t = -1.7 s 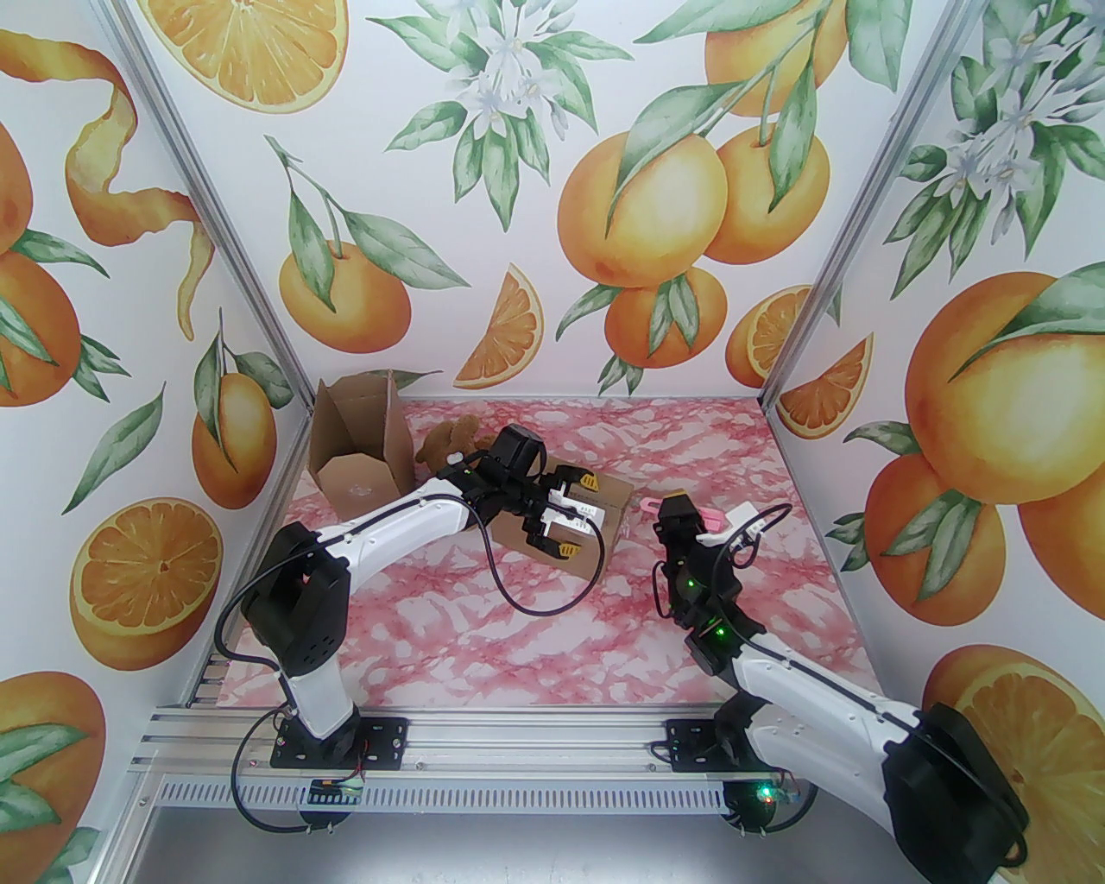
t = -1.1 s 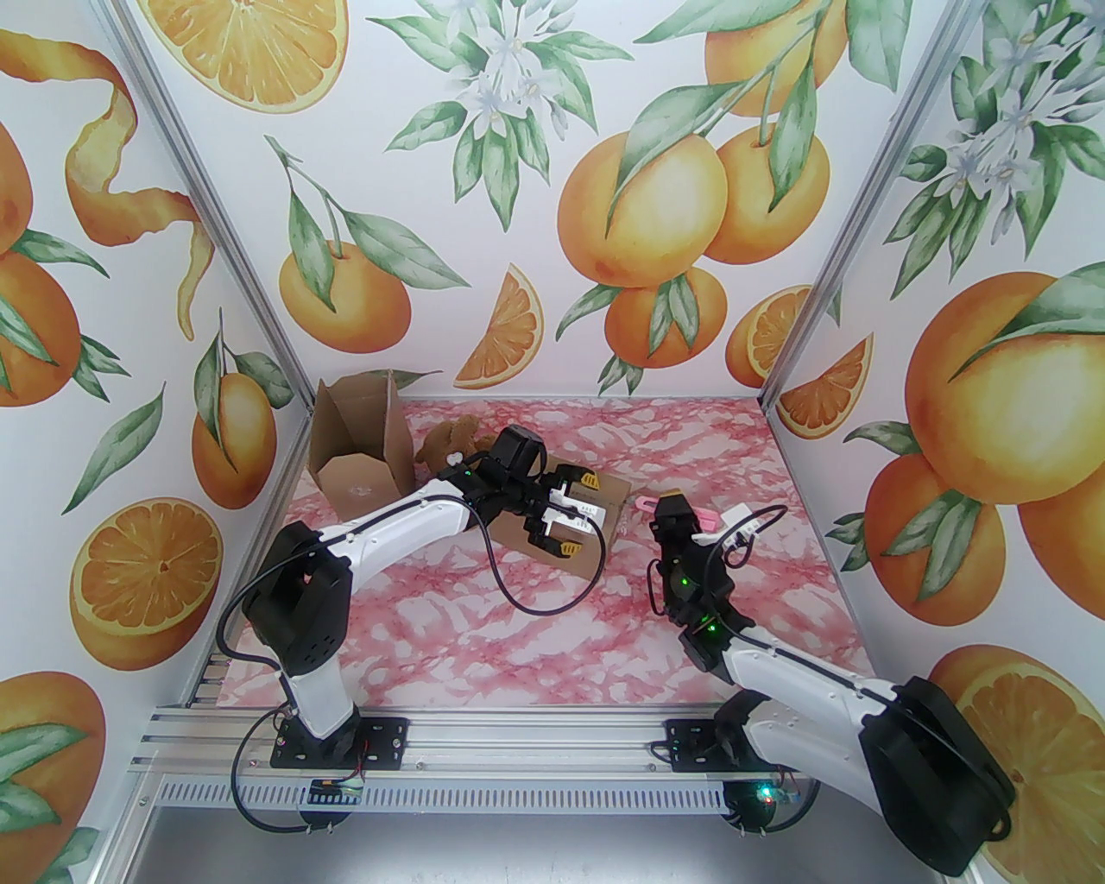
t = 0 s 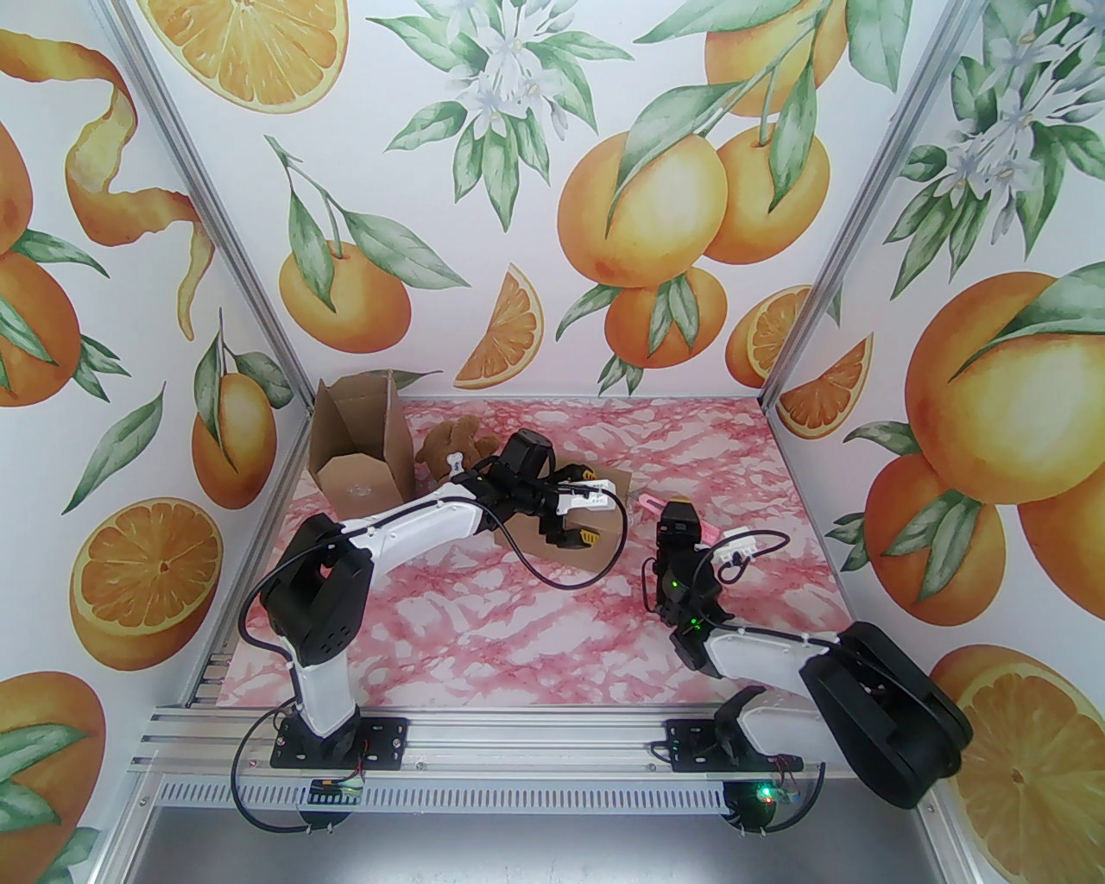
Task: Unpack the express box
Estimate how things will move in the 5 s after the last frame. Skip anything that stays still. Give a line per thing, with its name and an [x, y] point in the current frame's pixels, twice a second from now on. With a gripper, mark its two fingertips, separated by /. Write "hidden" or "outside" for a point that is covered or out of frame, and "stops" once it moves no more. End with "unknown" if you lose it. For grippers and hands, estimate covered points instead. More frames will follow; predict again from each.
taped cardboard box: [566, 513] [568, 511] [569, 510] [568, 504] [563, 492] stops
left gripper: [597, 539]/[597, 477] [599, 537]/[597, 475] [601, 536]/[597, 474] [601, 527]/[594, 465] [599, 507]/[587, 444] [585, 486]/[574, 436] [564, 464]/[557, 438] [547, 463]/[543, 450] [536, 494]/[531, 480] [535, 493]/[519, 466] [537, 451]/[527, 430]
right gripper: [679, 499]/[679, 516] [679, 498]/[679, 516] [679, 498]/[680, 515] [679, 497]/[681, 514] [679, 497]/[683, 513] [656, 501]/[661, 511] [617, 509]/[624, 509] [591, 498]/[598, 492] [585, 459]/[591, 454] [602, 454]/[609, 449] [592, 503]/[599, 496]

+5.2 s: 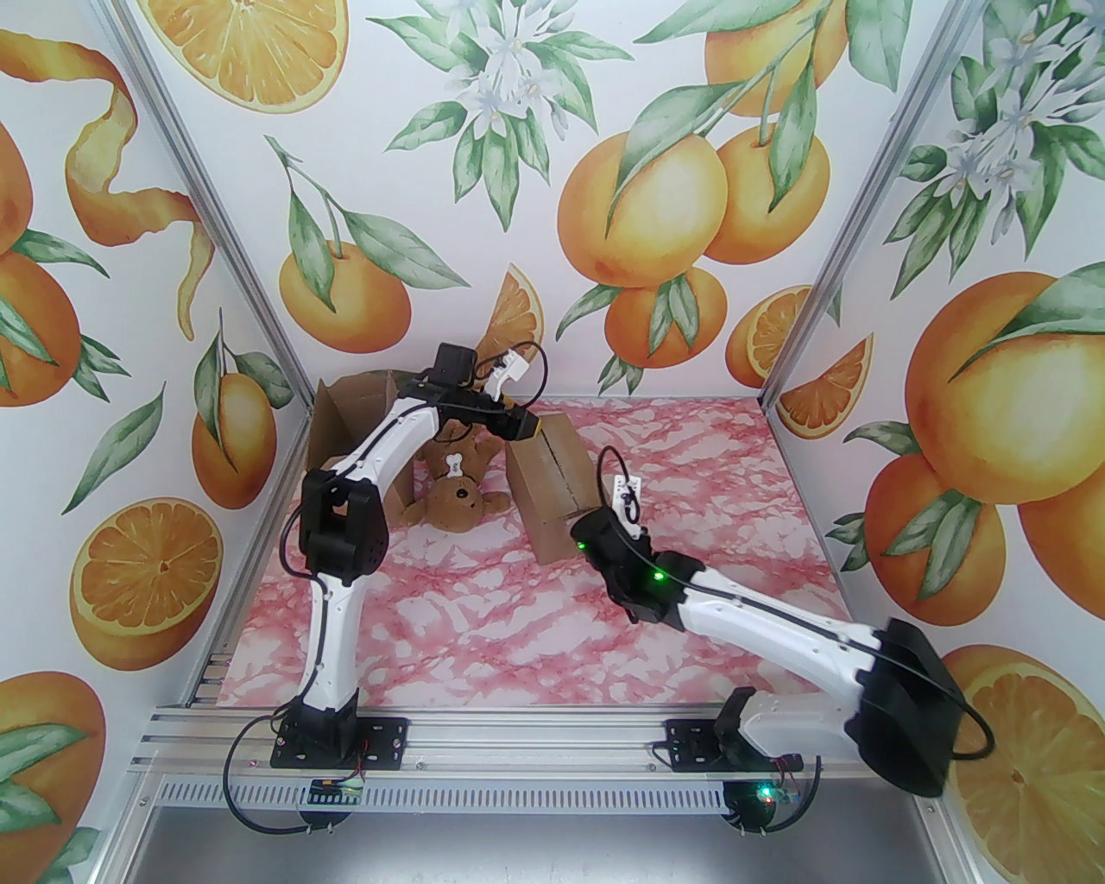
taped cardboard box: [556, 489] [560, 490] [575, 489] [577, 497] stops
pink utility knife: hidden hidden hidden [689, 502] [702, 498] [713, 500] [704, 497] [697, 497] [692, 499] stops
left gripper: [537, 428]/[535, 418] [528, 461]/[527, 451] [542, 479]/[539, 467] [524, 479]/[515, 459] [553, 504]/[544, 436] [593, 543]/[609, 472] [600, 536]/[614, 465] [603, 533]/[616, 463] [604, 532]/[616, 463] [606, 530]/[619, 461] [617, 533]/[630, 464]
right gripper: [575, 532]/[582, 523] [603, 490]/[610, 485] [648, 483]/[655, 479] [663, 488]/[670, 490] [684, 481]/[689, 495] [699, 483]/[703, 499] [704, 483]/[704, 499] [702, 483]/[701, 500] [695, 483]/[695, 501] stops

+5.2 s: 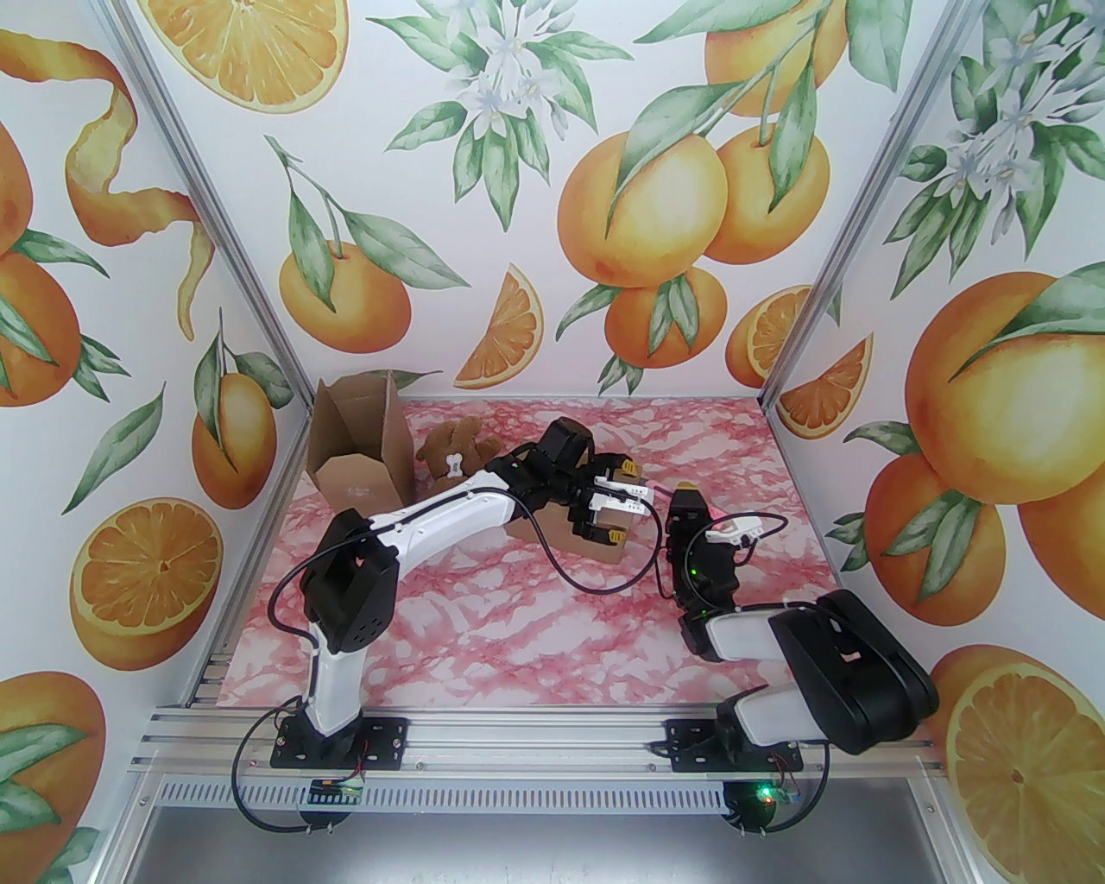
pink utility knife: [685, 502] [687, 504] [685, 504] [685, 506] [685, 508] [687, 509] [688, 511] [689, 513] [688, 519] [695, 526] [716, 537]
left gripper: [623, 537]/[635, 468] [628, 537]/[637, 470] [630, 533]/[635, 464] [628, 529]/[631, 460] [627, 525]/[627, 456] [628, 525]/[627, 455] [630, 525]/[627, 455] [632, 525]/[627, 454] [625, 511]/[617, 442] [617, 505]/[611, 437] [606, 508]/[606, 439]
right gripper: [685, 483]/[685, 501] [687, 485]/[687, 502] [684, 483]/[685, 501] [682, 485]/[685, 502] [680, 487]/[684, 504] [682, 489]/[685, 506] [684, 490]/[687, 508] [685, 492]/[689, 509] [687, 498]/[689, 515] [693, 509]/[695, 526] [706, 528]/[711, 545]

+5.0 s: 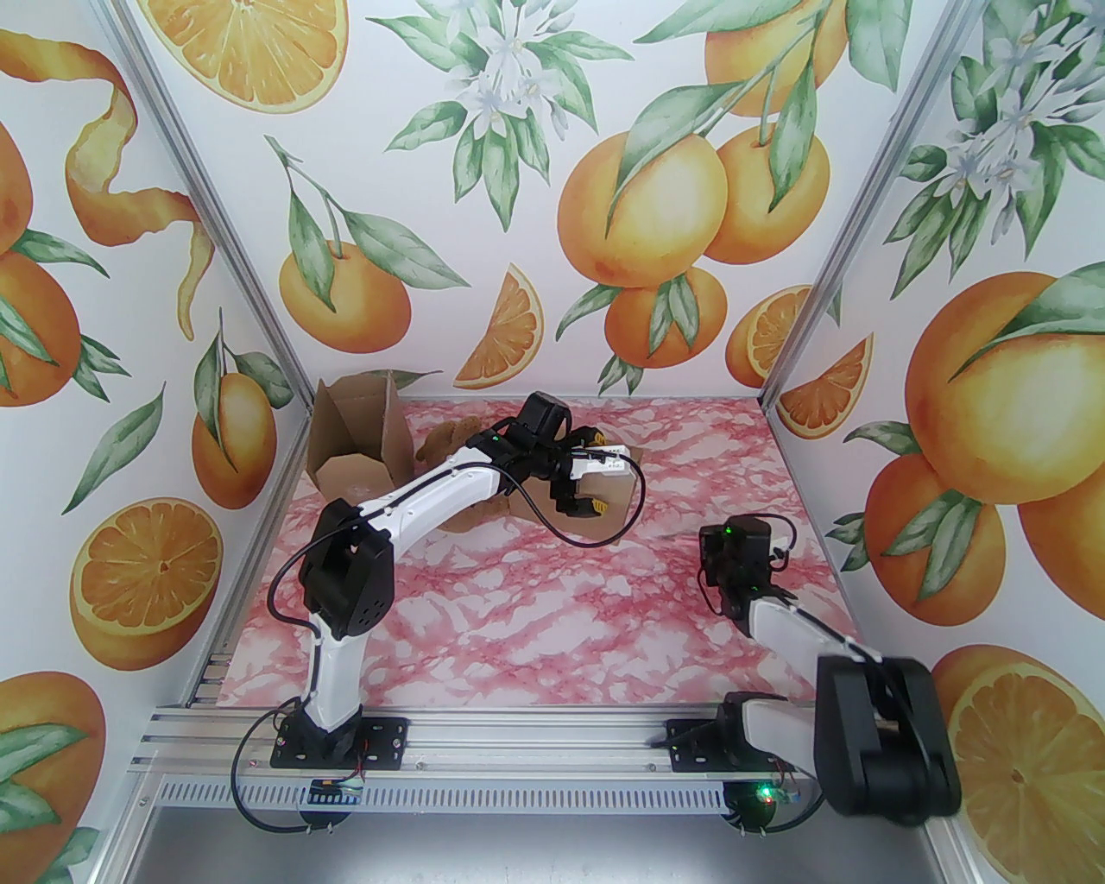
left gripper: [606, 508]/[606, 439] [604, 508]/[604, 439] [597, 464]/[578, 442] [547, 482]/[544, 473] [554, 477]/[551, 468] [558, 475]/[552, 466] [553, 474]/[548, 465] [544, 476]/[541, 465] [553, 461]/[553, 449] [563, 446]/[564, 433] [571, 455]/[575, 444]
right gripper: [706, 528]/[711, 546] [699, 509]/[706, 572] [658, 447]/[665, 440] [601, 416]/[604, 406] [596, 425]/[601, 414] [603, 449]/[608, 439] [599, 458]/[605, 448] [598, 459]/[603, 448] [598, 471]/[604, 460] [599, 483]/[604, 471] [596, 484]/[601, 472]

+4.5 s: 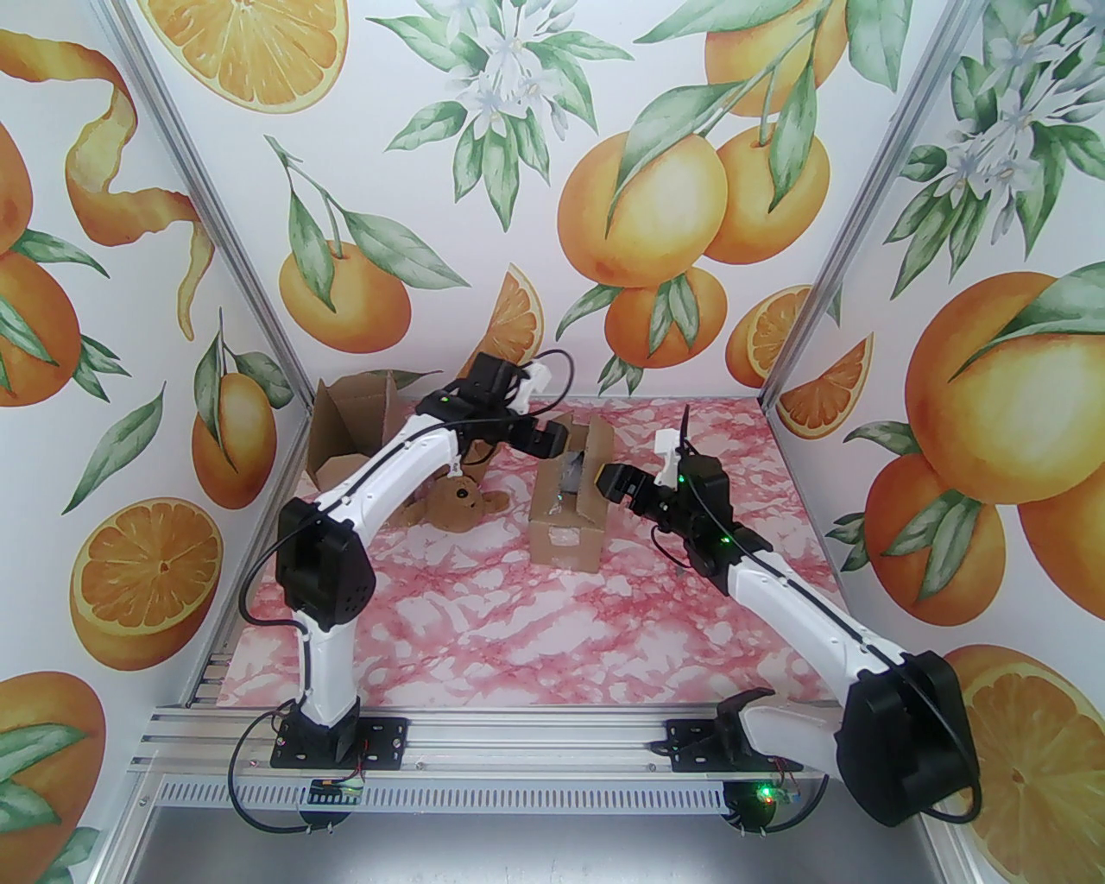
taped cardboard box: [572, 494] [572, 494] [573, 494] [564, 493] [553, 491] [542, 478] [533, 461] [535, 458] [547, 459] stops
white plush toy: [572, 478] [572, 479] [572, 480] [561, 478] [549, 473] [542, 463] [537, 452] [538, 449] [549, 449] [551, 450] [556, 457]
left gripper: [563, 445]/[565, 433] [572, 455]/[575, 444] [580, 464]/[585, 454] [561, 458]/[567, 448] [539, 445]/[545, 435] [524, 431]/[530, 420] [519, 423]/[526, 412] [516, 425]/[523, 415] [519, 426]/[526, 416] [522, 428]/[529, 418] [537, 434]/[544, 424]
right gripper: [599, 483]/[604, 471] [596, 484]/[601, 472] [592, 485]/[597, 473] [588, 489]/[593, 477] [588, 482]/[593, 470] [579, 458]/[584, 446] [561, 446]/[566, 434] [566, 462]/[571, 451] [591, 474]/[596, 463] [609, 468]/[615, 455] [574, 454]/[590, 447]

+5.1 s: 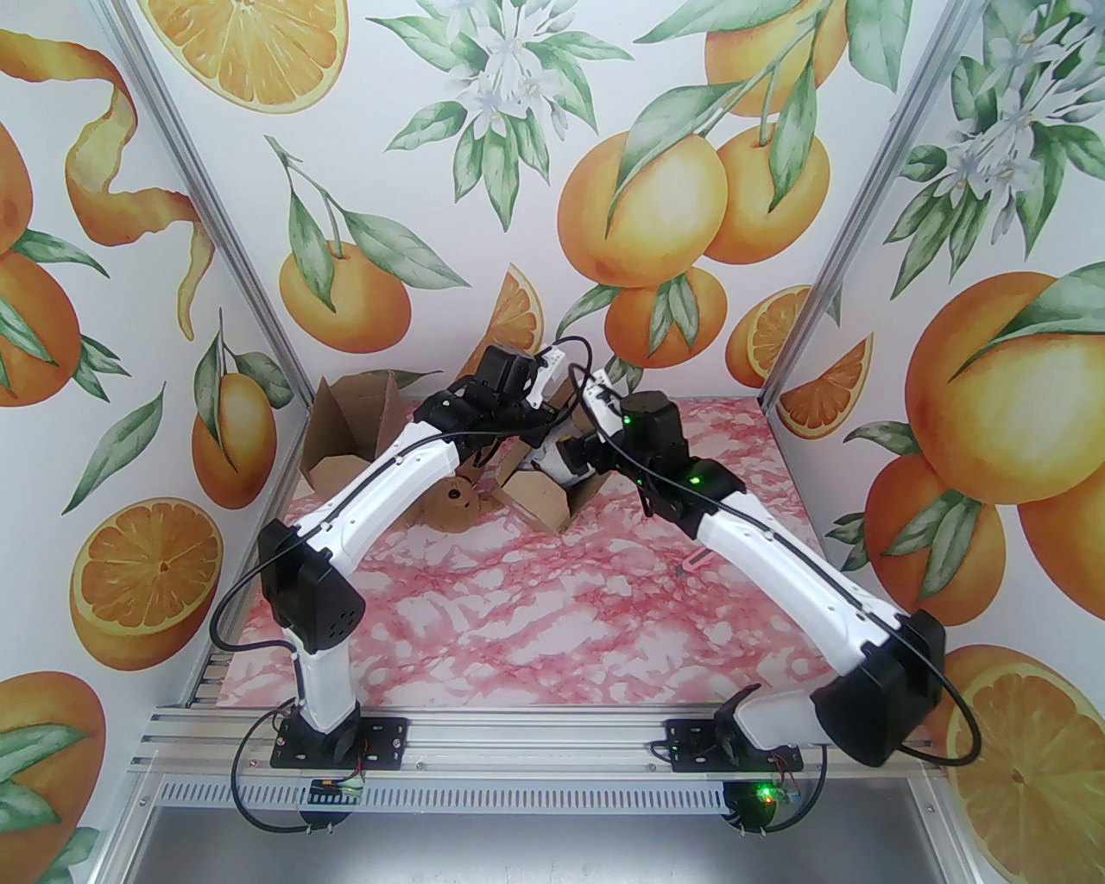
taped cardboard box: [556, 463] [558, 466] [560, 469] [559, 470] [555, 465] [551, 461] [556, 457] [557, 448] [556, 436] [561, 438] [569, 444]
white plush toy: [558, 459] [562, 463] [566, 466] [566, 466] [560, 460] [554, 454] [558, 449] [558, 443] [555, 435] [560, 439] [567, 447]
left gripper: [542, 437]/[549, 426] [541, 439]/[548, 428] [539, 441]/[546, 430] [536, 441]/[543, 431] [530, 439]/[537, 429] [523, 437]/[530, 426] [527, 433]/[534, 423] [526, 425]/[532, 414] [522, 413]/[528, 403] [528, 420]/[533, 409] [537, 431]/[542, 421]
right gripper: [559, 449]/[578, 445] [578, 443]/[619, 430] [597, 437]/[659, 414] [599, 439]/[671, 409] [578, 452]/[637, 423] [556, 466]/[604, 437] [536, 496]/[576, 480] [527, 520]/[562, 509] [524, 541]/[557, 529] [534, 513]/[560, 501] [550, 469]/[565, 456]

